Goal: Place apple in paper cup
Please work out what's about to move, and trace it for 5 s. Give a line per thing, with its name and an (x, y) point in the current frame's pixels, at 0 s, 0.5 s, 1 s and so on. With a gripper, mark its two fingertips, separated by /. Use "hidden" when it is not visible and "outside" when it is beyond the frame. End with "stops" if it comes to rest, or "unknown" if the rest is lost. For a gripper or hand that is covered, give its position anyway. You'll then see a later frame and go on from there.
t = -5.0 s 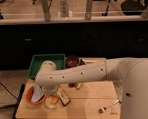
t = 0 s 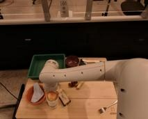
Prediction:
robot gripper: (46, 93)/(58, 91) (46, 93)/(58, 91) (46, 93)/(58, 91) (46, 93)/(58, 91) (46, 93)/(58, 91) (46, 93)/(58, 91) (47, 93)/(58, 91) (47, 93)/(58, 91) (46, 93)/(57, 91) (45, 94)/(56, 92) (44, 95)/(55, 93)

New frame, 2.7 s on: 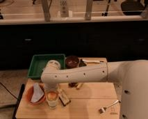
apple: (52, 96) (52, 96) (52, 96) (51, 96) (50, 97) (49, 98) (48, 98) (51, 101) stops
robot gripper: (46, 93)/(58, 91) (47, 93)/(58, 91) (46, 93)/(58, 91) (45, 93)/(57, 92) (44, 95)/(56, 93) (44, 96)/(55, 93) (43, 96)/(54, 94) (39, 95)/(57, 92) (38, 94)/(58, 90) (39, 94)/(58, 90) (39, 93)/(59, 90)

